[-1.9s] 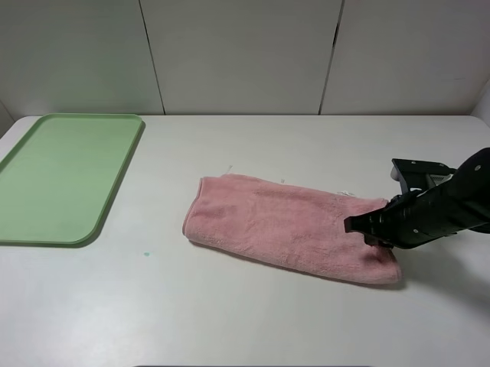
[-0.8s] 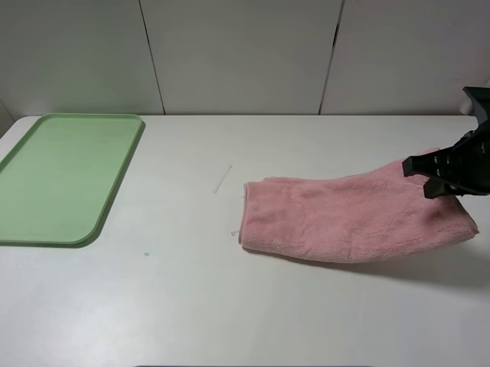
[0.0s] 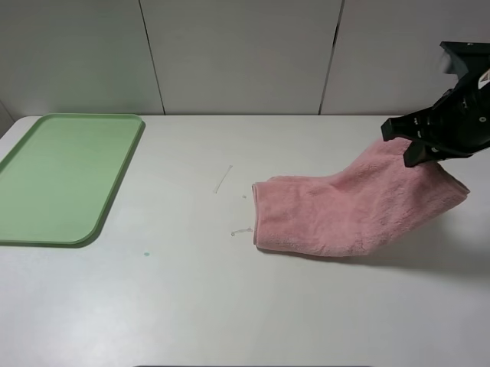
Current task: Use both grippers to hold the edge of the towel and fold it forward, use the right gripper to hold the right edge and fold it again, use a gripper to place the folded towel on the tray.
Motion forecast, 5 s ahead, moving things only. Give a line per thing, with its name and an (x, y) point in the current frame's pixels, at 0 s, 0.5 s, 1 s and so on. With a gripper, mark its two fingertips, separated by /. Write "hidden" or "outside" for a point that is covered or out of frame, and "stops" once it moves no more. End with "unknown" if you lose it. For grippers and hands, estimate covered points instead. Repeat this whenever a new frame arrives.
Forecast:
pink towel: (355, 206) (330, 215) (315, 218) (313, 217) (310, 217) (311, 216) stops
right gripper: (407, 165)/(413, 166) (359, 184)/(366, 185) (324, 195)/(330, 196) (312, 195)/(319, 196) (301, 195)/(307, 196) (280, 190)/(320, 200) (267, 163)/(322, 177) (277, 159)/(335, 164) (338, 185)/(384, 189) (417, 221)/(447, 229) (472, 246)/(488, 256)

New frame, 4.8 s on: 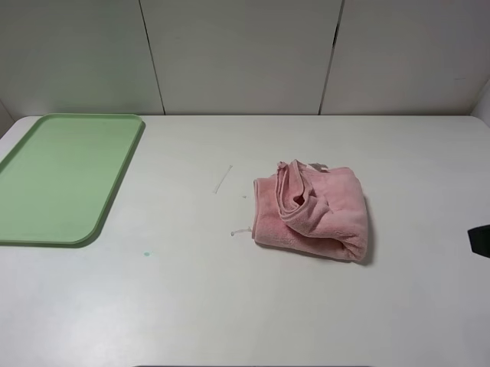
left gripper: outside outside outside outside outside outside outside (46, 198)/(19, 214) (135, 199)/(82, 216) (201, 201)/(145, 214) (247, 189)/(189, 198)

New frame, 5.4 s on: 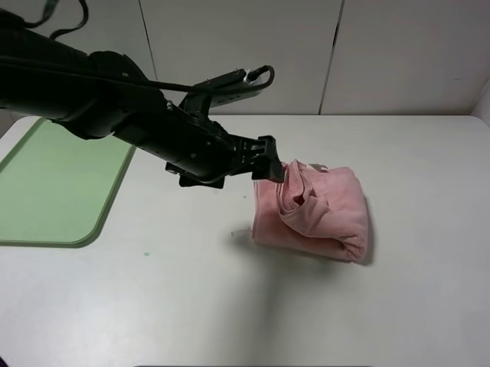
pink towel: (312, 213) (312, 213) (312, 213) (313, 213) (314, 211) (314, 210) (313, 210) (308, 211) (286, 200) (230, 179) (167, 162)
left gripper: (281, 180)/(220, 187) (300, 201)/(241, 206) (303, 219)/(248, 222) (309, 219)/(256, 221) (304, 220)/(267, 221) (293, 223)/(278, 224) (290, 224)/(280, 224) (286, 219)/(276, 219) (266, 202)/(256, 202) (213, 177)/(204, 176) (150, 159)/(142, 158)

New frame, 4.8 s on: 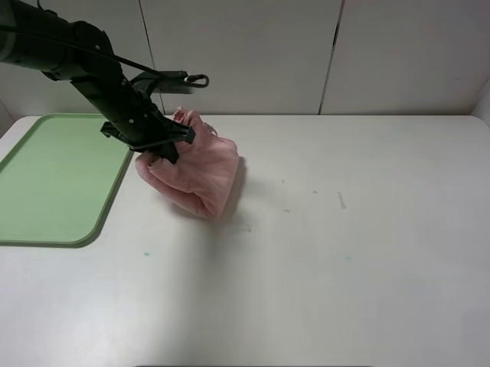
pink towel: (191, 166) (133, 156) (100, 156) (68, 155) (62, 162) (60, 167) stops
left gripper: (175, 163)/(166, 161) (115, 154)/(107, 153) (82, 155)/(74, 154) (51, 156)/(41, 154) (61, 160)/(11, 154) (66, 161)/(8, 156) (60, 158)/(4, 156) (42, 151)/(0, 151) (23, 177)/(0, 177) outside outside

